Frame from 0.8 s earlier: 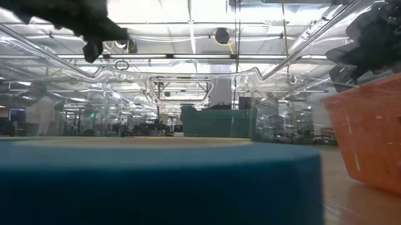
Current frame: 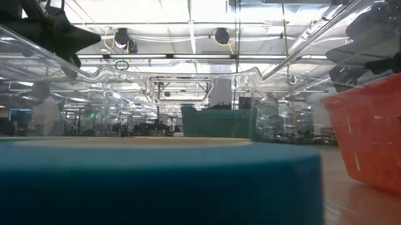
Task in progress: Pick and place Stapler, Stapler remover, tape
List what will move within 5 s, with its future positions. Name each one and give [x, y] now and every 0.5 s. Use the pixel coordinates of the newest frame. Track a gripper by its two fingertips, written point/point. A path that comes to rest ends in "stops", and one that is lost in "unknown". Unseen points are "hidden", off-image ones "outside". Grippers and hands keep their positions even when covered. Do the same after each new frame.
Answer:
robot's left gripper: [101, 39]/[101, 38] [100, 56]/[100, 55] [102, 64]/[102, 64] [95, 57]/[95, 56] [97, 82]/[96, 81] [103, 45]/[103, 44] [95, 32]/[95, 31] [96, 46]/[95, 45] [94, 55]/[93, 54] stops

